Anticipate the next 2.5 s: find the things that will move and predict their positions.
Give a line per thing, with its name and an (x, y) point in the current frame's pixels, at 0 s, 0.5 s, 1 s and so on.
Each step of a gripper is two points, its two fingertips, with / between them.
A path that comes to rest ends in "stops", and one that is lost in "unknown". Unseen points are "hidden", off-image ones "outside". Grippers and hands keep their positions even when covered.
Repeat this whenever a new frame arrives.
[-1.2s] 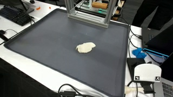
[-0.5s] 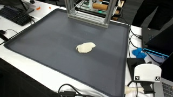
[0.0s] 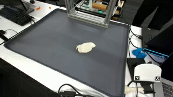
black robot gripper: outside outside outside (85, 5)/(94, 13) (86, 8)/(94, 16) (87, 11)/(95, 20)

